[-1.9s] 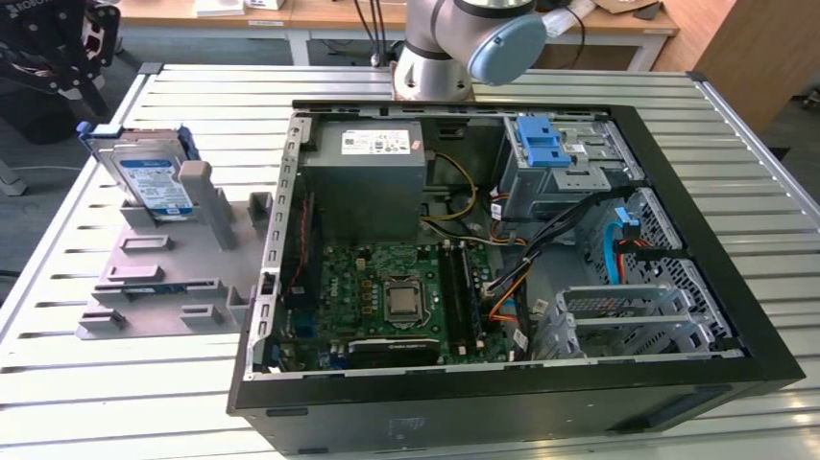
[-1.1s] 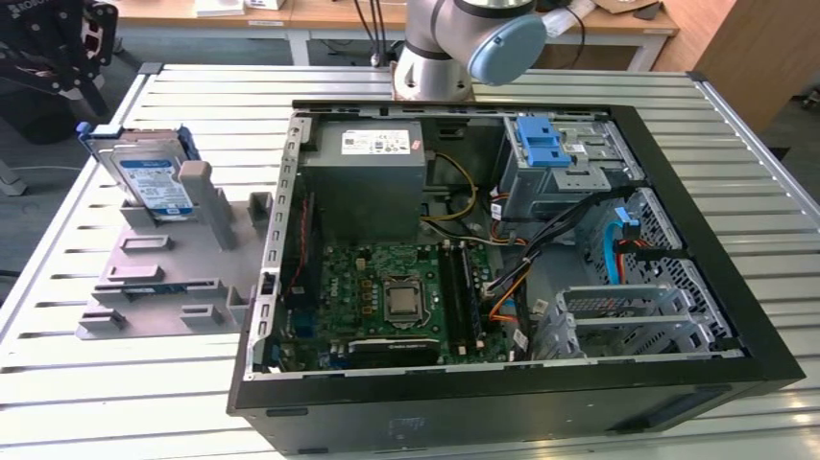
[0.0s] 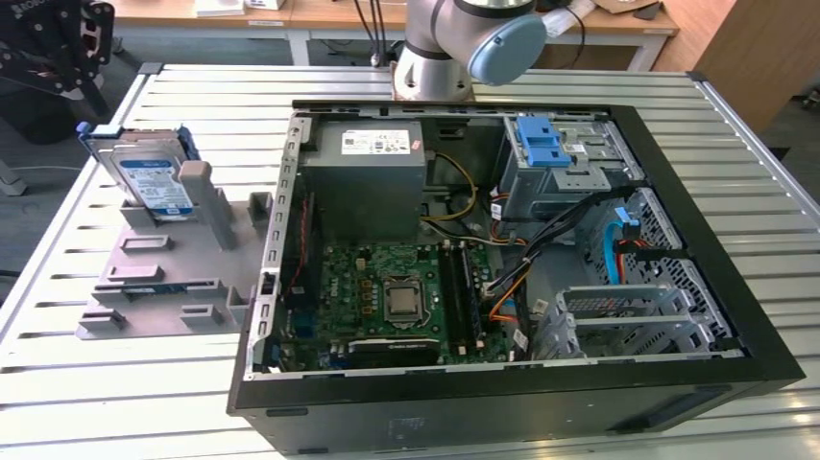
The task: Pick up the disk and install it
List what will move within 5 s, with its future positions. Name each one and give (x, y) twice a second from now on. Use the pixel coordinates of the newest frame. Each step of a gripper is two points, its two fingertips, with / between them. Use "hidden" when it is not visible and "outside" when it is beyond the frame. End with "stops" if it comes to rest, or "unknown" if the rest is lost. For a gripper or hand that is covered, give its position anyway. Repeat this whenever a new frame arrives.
gripper: (101, 114)/(101, 115) (101, 115)/(101, 115) (101, 115)/(101, 115) (101, 115)/(101, 116) (101, 115)/(101, 116) (104, 113)/(98, 119) (108, 107)/(93, 124) (111, 101)/(87, 128) stops

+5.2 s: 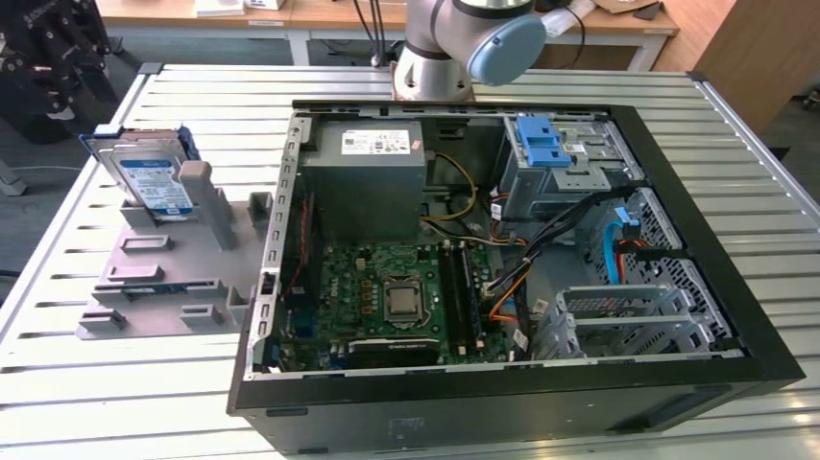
gripper: (110, 106)/(87, 134) (111, 107)/(89, 136) (111, 108)/(89, 136) (112, 110)/(90, 139) (112, 113)/(90, 142) (114, 113)/(92, 141) (115, 116)/(93, 144) (117, 120)/(96, 148) stops

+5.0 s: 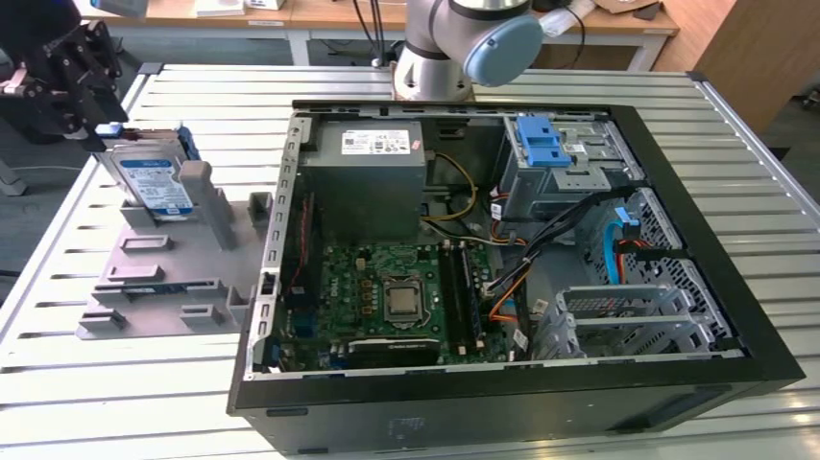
gripper: (120, 125)/(99, 152) (121, 126)/(100, 154) (121, 129)/(101, 156) (122, 131)/(102, 159) (124, 133)/(104, 161) (126, 136)/(107, 164) (127, 139)/(108, 166) (126, 142)/(110, 164) stops

